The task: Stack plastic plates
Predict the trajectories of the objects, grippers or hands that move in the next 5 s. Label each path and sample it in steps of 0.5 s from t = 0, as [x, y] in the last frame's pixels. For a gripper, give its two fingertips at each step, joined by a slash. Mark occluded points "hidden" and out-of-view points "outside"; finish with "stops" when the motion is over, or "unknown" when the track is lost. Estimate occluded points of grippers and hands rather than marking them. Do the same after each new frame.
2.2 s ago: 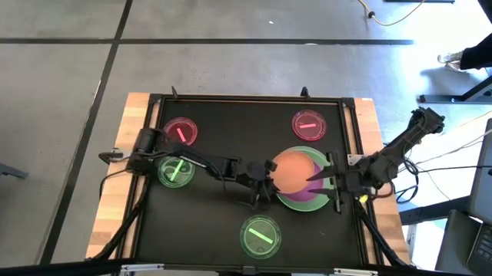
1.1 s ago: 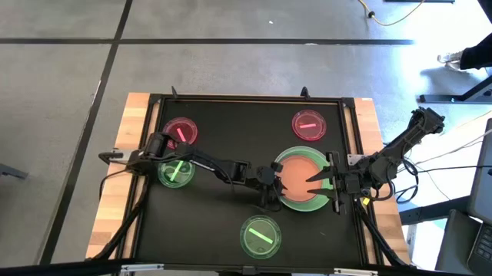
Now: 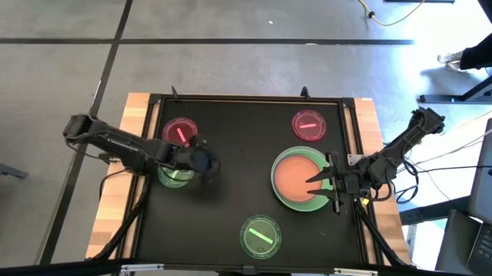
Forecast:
translucent red plate: [180, 133] [180, 133] [179, 133] [178, 132] [178, 130] [193, 129] [224, 139] [257, 157] [284, 172] [289, 174] [294, 177]
left gripper: [210, 159]/[210, 166] [195, 144]/[197, 150] [187, 141]/[189, 147] [186, 141]/[188, 145] [186, 141]/[187, 144] [200, 139]/[201, 142] [224, 149]/[226, 152] [250, 167]/[251, 170] [270, 181]/[271, 185] [272, 182]/[273, 189] [274, 184]/[275, 193]

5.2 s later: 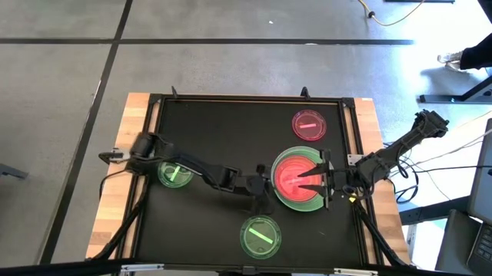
translucent red plate: [309, 125] [309, 125] [309, 125] [309, 125] [309, 125] [310, 125] [309, 123] [303, 116] [291, 127] [284, 163] [293, 172]
left gripper: [274, 184]/[275, 195] [250, 190]/[249, 197] [245, 182]/[245, 189] stops
right gripper: [297, 176]/[298, 186] [303, 148]/[297, 157] [304, 129]/[297, 134] [304, 124]/[298, 133] [305, 126]/[299, 133] [305, 128]/[300, 133] [304, 128]/[301, 132] [300, 125]/[297, 128] [291, 136]/[289, 140] [286, 167]/[285, 171] [294, 180]/[293, 184]

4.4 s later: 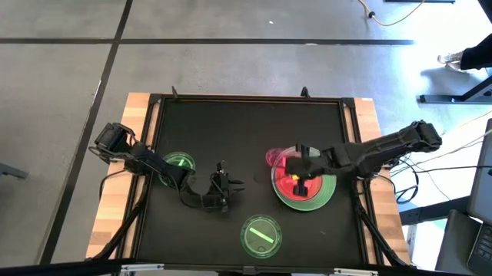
translucent red plate: [282, 161] [291, 170] [295, 175] stops
translucent green plate: [261, 237] [261, 237] [261, 237] [261, 237] [261, 237] [261, 237] [262, 237] [266, 237] [269, 229] [280, 203] [292, 179]
right gripper: [284, 164]/[283, 169] [293, 177]/[292, 182] [291, 187]/[291, 192] [282, 195]/[283, 202] [274, 202]/[276, 211] [264, 215]/[268, 222] [266, 218]/[268, 223] [269, 218]/[270, 221] [275, 211]/[277, 214] [290, 186]/[291, 190] [304, 165]/[305, 169]

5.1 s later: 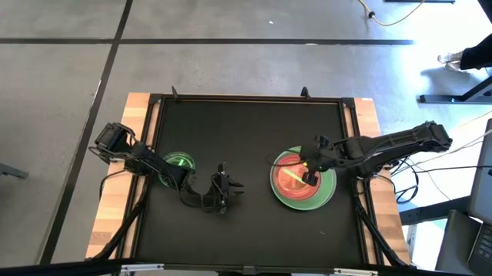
translucent green plate: [294, 176] [300, 176] [304, 176] [300, 178] stops
translucent green plate: [176, 169] [176, 169] [176, 169] [176, 169] [176, 169] [176, 169] [176, 169] [184, 168] [203, 166] [223, 165] [247, 172]
left gripper: [244, 186]/[244, 192] [244, 186]/[244, 192] [244, 186]/[244, 192] [244, 186]/[244, 192] [232, 184]/[231, 190] [206, 180]/[205, 187] [192, 177]/[191, 183] [195, 177]/[195, 180] [208, 177]/[209, 181] [222, 179]/[223, 182] [240, 182]/[242, 186]
right gripper: [306, 163]/[307, 167] [311, 165]/[313, 169] [315, 166]/[317, 170] [310, 165]/[314, 173] [301, 166]/[304, 174] [288, 166]/[291, 175] [286, 165]/[288, 174] stops

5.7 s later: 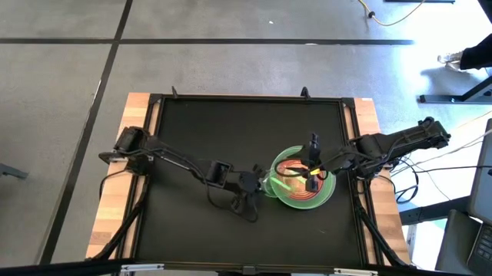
translucent green plate: [281, 181] [291, 179] [295, 179] stops
left gripper: [266, 188]/[267, 191] [278, 186]/[280, 190] [281, 182]/[284, 191] [266, 185]/[267, 192] [239, 165]/[239, 171] [215, 153]/[215, 158] [202, 150]/[202, 153] [199, 153]/[199, 154] stops
right gripper: [287, 157]/[285, 168] [287, 157]/[287, 169] [288, 157]/[287, 169] [290, 155]/[289, 166] [297, 150]/[296, 159] [302, 148]/[300, 155] [304, 151]/[304, 153] [305, 157]/[305, 159] stops

